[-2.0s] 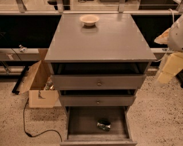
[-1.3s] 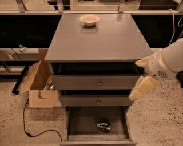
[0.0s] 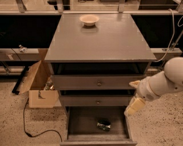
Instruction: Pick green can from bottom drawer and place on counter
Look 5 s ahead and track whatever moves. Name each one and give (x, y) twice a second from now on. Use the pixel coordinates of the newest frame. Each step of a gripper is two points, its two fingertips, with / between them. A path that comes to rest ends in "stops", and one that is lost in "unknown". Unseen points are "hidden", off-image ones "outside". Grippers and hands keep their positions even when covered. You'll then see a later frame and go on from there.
robot gripper: (129, 84)/(126, 115) (130, 96)/(128, 125) (128, 99)/(125, 128) (125, 102)/(122, 129) (122, 105)/(119, 131) (119, 109)/(117, 133) (118, 110)/(115, 133) (114, 111)/(112, 133) (110, 112)/(108, 133) (108, 114)/(105, 132) (107, 116)/(104, 131)

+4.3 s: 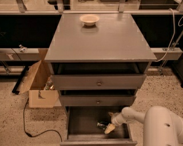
green can: (104, 126) (104, 126) (104, 126) (104, 125) (105, 125) (108, 126) (112, 128) (111, 126) (108, 120) (107, 113) (108, 109)
robot gripper: (108, 113)/(105, 133) (107, 115)/(104, 132) (106, 117)/(103, 131) (105, 119)/(103, 130) (106, 120)/(104, 130) (108, 121)/(108, 132) (110, 123)/(111, 134) (109, 120)/(109, 132) (106, 115)/(107, 127) (105, 107)/(106, 120) (105, 102)/(107, 116)

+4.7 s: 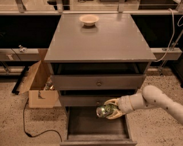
green can: (107, 111) (108, 108) (110, 105) (114, 97) (120, 81) (120, 71) (121, 62) (120, 51) (117, 43) (114, 38) (114, 37)
robot gripper: (104, 104)/(106, 117) (105, 101)/(108, 115) (106, 97)/(109, 112) (110, 88)/(112, 105) (116, 72)/(118, 89) (117, 63)/(118, 80) (118, 54)/(118, 71) (119, 43)/(118, 60) (118, 36)/(115, 50) (116, 32)/(112, 44) (115, 31)/(110, 42)

